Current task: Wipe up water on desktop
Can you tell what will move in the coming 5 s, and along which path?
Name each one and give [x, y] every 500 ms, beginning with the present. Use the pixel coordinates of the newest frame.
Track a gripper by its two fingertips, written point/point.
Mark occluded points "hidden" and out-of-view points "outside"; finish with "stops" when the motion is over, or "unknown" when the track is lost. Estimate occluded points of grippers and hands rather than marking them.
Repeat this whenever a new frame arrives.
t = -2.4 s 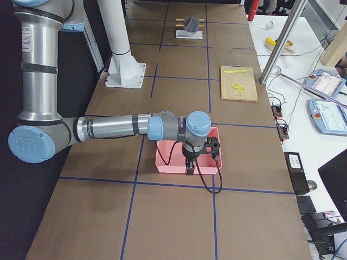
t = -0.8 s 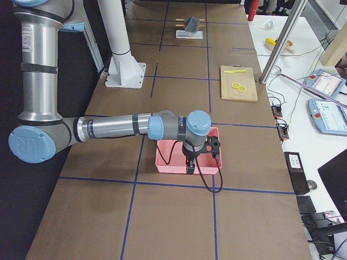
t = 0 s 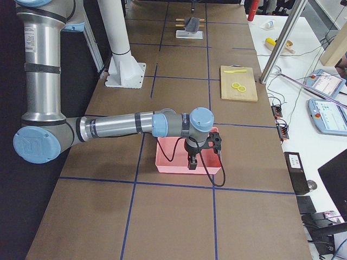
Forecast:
grey and pink cloth: [192, 24] [192, 24] [192, 24] [194, 23] [196, 24] [194, 42] [193, 60] [199, 66] [197, 69] [194, 68] [191, 68]
robot's left gripper: [193, 11]/[192, 15] [193, 16]/[193, 20] [194, 18]/[194, 21] [194, 19]/[194, 19] [197, 18]/[197, 19] [193, 41]/[193, 41] [196, 54]/[196, 54] [200, 60]/[200, 60] [199, 63]/[199, 63] [197, 62]/[198, 62] [194, 61]/[195, 62]
robot's right gripper: [189, 149]/[190, 166] [189, 148]/[190, 166] [189, 148]/[190, 166] [189, 148]/[190, 166] [190, 145]/[193, 163] [193, 133]/[197, 148] [193, 109]/[196, 124] [192, 81]/[196, 94] [191, 65]/[196, 77] [187, 60]/[192, 70] [184, 60]/[190, 69]

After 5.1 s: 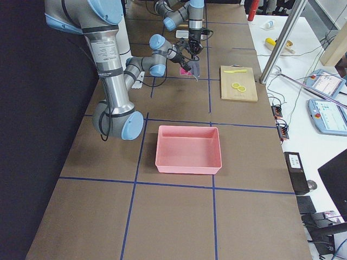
grey and pink cloth: [191, 68] [186, 69] [185, 69] [185, 69] [184, 71] [182, 77] [180, 87] [179, 92] [179, 87] [179, 83] [178, 91]
robot's left gripper: [194, 62]/[194, 62] [188, 62]/[189, 62] [187, 62]/[187, 62] [187, 62]/[187, 62] [187, 59]/[191, 60] [195, 48]/[203, 49] [198, 38]/[205, 38] [199, 30]/[205, 30] [202, 26]/[207, 26] stops
robot's right gripper: [184, 60]/[190, 69] [184, 60]/[190, 69] [184, 61]/[189, 69] [187, 65]/[188, 67] [186, 66]/[187, 67] [185, 71]/[186, 72] [182, 85]/[182, 86] [181, 93]/[181, 94] [183, 89]/[182, 90] [183, 81]/[182, 82] [182, 97]/[181, 98]

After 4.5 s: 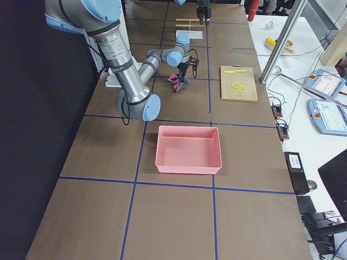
grey and pink cloth: [179, 83] [178, 91] [178, 99] [180, 92] [181, 90] [179, 100] [181, 89] [182, 91] [182, 97] [184, 111] [187, 125]
robot's left gripper: [202, 26]/[207, 26] [203, 26]/[208, 26] [204, 24]/[210, 25] [204, 24]/[210, 24] [205, 24]/[211, 24] [205, 24]/[211, 25] [205, 24]/[211, 25] [206, 24]/[211, 25] [206, 24]/[212, 25] [206, 22]/[213, 23] [206, 21]/[213, 22]
robot's right gripper: [183, 82]/[182, 82] [182, 98]/[181, 98] [181, 102]/[181, 103] [185, 84]/[184, 85] [184, 89]/[184, 89] [183, 101]/[182, 102] [184, 89]/[184, 90] [185, 85]/[184, 86] [185, 94]/[185, 95] [193, 100]/[192, 101] [188, 128]/[188, 129]

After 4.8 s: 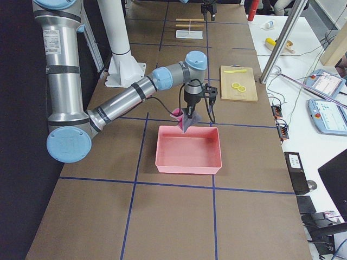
grey and pink cloth: [186, 119] [187, 132] [189, 145] [190, 156] stops
robot's left gripper: [206, 22]/[213, 22] [206, 21]/[213, 21] [207, 21]/[213, 21] [207, 17]/[213, 18] [212, 2]/[213, 6] outside outside outside stops
robot's right gripper: [190, 116]/[190, 118] [189, 139]/[189, 141] [191, 146]/[190, 151] [197, 137]/[196, 152] [200, 146]/[200, 164] [200, 153]/[200, 172] [200, 157]/[200, 177] [197, 163]/[196, 182] [194, 164]/[194, 183] [192, 163]/[193, 182] [193, 162]/[194, 180]

